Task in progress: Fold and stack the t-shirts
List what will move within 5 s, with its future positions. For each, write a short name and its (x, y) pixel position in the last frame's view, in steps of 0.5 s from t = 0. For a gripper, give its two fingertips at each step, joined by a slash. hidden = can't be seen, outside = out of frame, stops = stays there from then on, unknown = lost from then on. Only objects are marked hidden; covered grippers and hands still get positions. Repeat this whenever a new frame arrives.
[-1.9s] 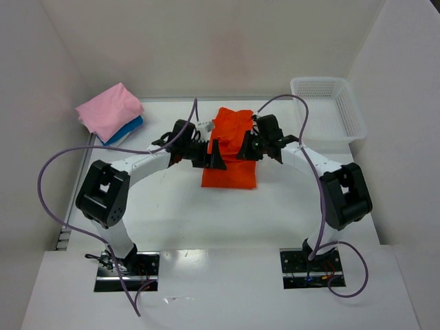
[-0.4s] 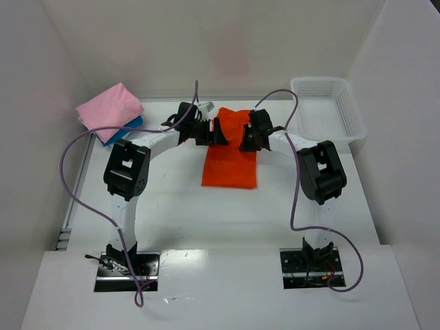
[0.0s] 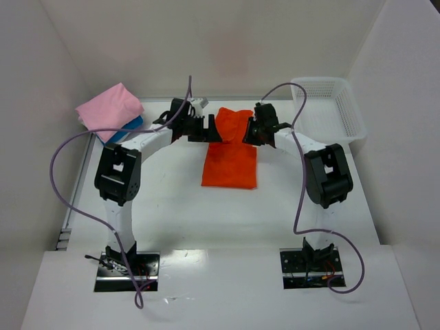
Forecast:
orange t-shirt: (230, 151) (230, 151) (230, 151) (230, 151) (231, 151) (228, 152) (223, 147) (222, 136) (221, 125) (219, 121) (217, 118)
robot's left gripper: (207, 140)/(222, 140) (200, 167)/(216, 167) (200, 181)/(216, 180) (202, 184)/(215, 183) (209, 185)/(209, 185) (205, 189)/(205, 189) (202, 155)/(202, 155) (203, 130)/(203, 130) (204, 116)/(204, 116) (200, 108)/(200, 108) (190, 112)/(205, 109)
robot's right gripper: (244, 141)/(247, 141) (251, 163)/(262, 165) (248, 176)/(261, 180) (245, 182)/(258, 185) (251, 184)/(251, 184) (252, 179)/(252, 179) (248, 152)/(248, 152) (245, 129)/(245, 129) (242, 117)/(242, 117) (240, 109)/(240, 109) (234, 106)/(248, 110)

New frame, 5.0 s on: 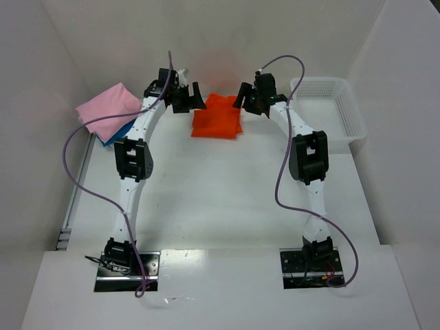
orange t-shirt: (217, 118) (217, 118) (217, 118) (217, 118) (217, 122) (215, 137) (211, 154) (207, 170) stops
robot's left gripper: (190, 111)/(206, 108) (187, 125)/(202, 122) (187, 134)/(201, 132) (195, 129)/(202, 127) (198, 137)/(198, 137) (201, 156)/(201, 156) (194, 187)/(194, 187) (179, 172)/(197, 170) (180, 172)/(197, 169) (179, 174)/(194, 170) (188, 173)/(193, 171)
robot's right gripper: (234, 106)/(247, 110) (234, 123)/(249, 128) (226, 131)/(240, 134) (226, 128)/(232, 130) (230, 137)/(231, 137) (231, 159)/(232, 159) (236, 177)/(240, 177) (228, 164)/(246, 166) (223, 161)/(242, 162) (222, 161)/(238, 162) (224, 162)/(230, 163)

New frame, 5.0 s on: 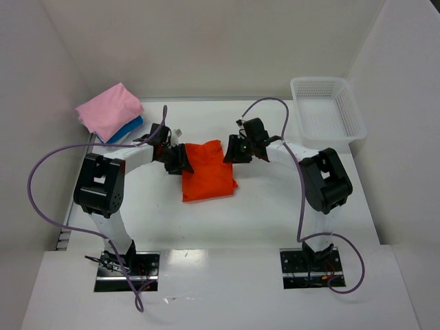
orange t-shirt: (207, 172) (208, 170) (209, 166) (207, 160) (203, 154) (200, 149) (199, 140) (199, 128) (206, 118) stops
robot's left gripper: (186, 174)/(193, 171) (191, 172)/(191, 172) (188, 162)/(188, 162) (185, 146)/(185, 146) (183, 137)/(183, 137) (183, 132)/(183, 132) (183, 119)/(183, 119) (184, 104)/(184, 104) (191, 93)/(191, 93) (190, 94)/(190, 94) (181, 99)/(192, 94)
robot's right gripper: (223, 161)/(231, 162) (227, 164)/(227, 164) (227, 151)/(227, 151) (222, 136)/(222, 136) (215, 130)/(216, 130) (216, 127)/(217, 127) (224, 124)/(225, 124) (224, 114)/(224, 114) (234, 104)/(234, 104) (234, 99)/(235, 100) (226, 97)/(239, 99)

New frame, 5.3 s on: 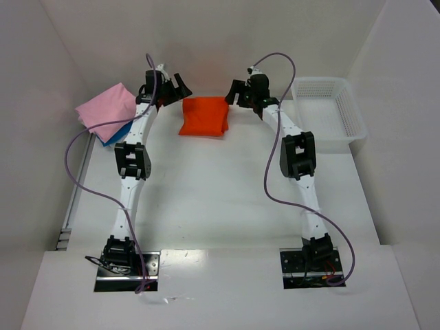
orange t-shirt: (204, 117) (204, 117) (204, 118) (203, 120) (203, 120) (203, 120) (203, 123) (202, 138) (203, 162) (204, 176) (199, 185)
robot's left gripper: (178, 99)/(192, 93) (187, 109)/(203, 107) (184, 127)/(200, 125) (174, 139)/(190, 136) (177, 135)/(191, 132) (185, 136)/(189, 135) (187, 137)/(187, 137) (185, 154)/(185, 154) (186, 184)/(186, 184) (185, 197)/(185, 197) (176, 186)/(192, 184)
robot's right gripper: (226, 99)/(241, 102) (218, 113)/(231, 114) (213, 128)/(221, 128) (214, 135)/(226, 137) (208, 136)/(219, 137) (210, 139)/(218, 139) (214, 139)/(214, 139) (219, 157)/(219, 157) (223, 176)/(223, 176) (229, 192)/(229, 192) (232, 184)/(245, 184)

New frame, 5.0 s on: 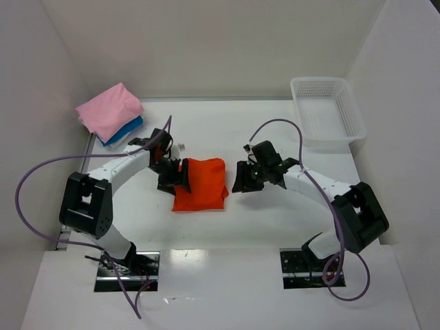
orange t-shirt: (199, 185) (199, 185) (199, 185) (199, 185) (199, 184) (199, 176) (200, 172) (206, 170) stops
robot's left gripper: (176, 194)/(190, 192) (170, 158)/(188, 154) (168, 167)/(185, 163) (175, 168)/(181, 167) (180, 162)/(180, 162) (179, 150)/(179, 150) (186, 142)/(186, 142) (190, 137)/(191, 137) (185, 130)/(190, 129) (203, 142)/(206, 142) (205, 154)/(208, 154)
robot's right gripper: (233, 190)/(242, 190) (226, 156)/(241, 155) (216, 160)/(231, 159) (219, 162)/(223, 161) (221, 161)/(221, 161) (224, 157)/(224, 157) (228, 160)/(228, 160) (237, 155)/(237, 155) (236, 159)/(238, 160) (234, 154)/(236, 154) (236, 149)/(237, 149)

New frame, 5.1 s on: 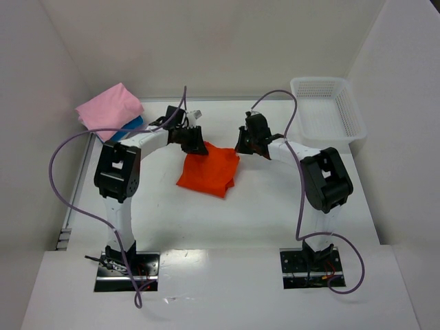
robot's left gripper: (205, 154)/(208, 154) (206, 156)/(211, 155) (202, 148)/(211, 147) (205, 142)/(205, 142) (204, 163)/(205, 162) (204, 158)/(205, 157) (199, 139)/(206, 139) (204, 173)/(204, 173) (208, 174)/(208, 174) (209, 179)/(209, 179) (210, 178)/(210, 178)
robot's right gripper: (236, 149)/(237, 149) (231, 140)/(235, 140) (230, 153)/(230, 153) (222, 163)/(222, 163) (225, 165)/(225, 165) (229, 166)/(229, 166) (233, 140)/(233, 140) (216, 144)/(216, 144) (211, 153)/(211, 153) (212, 159)/(212, 159) (214, 156)/(214, 156)

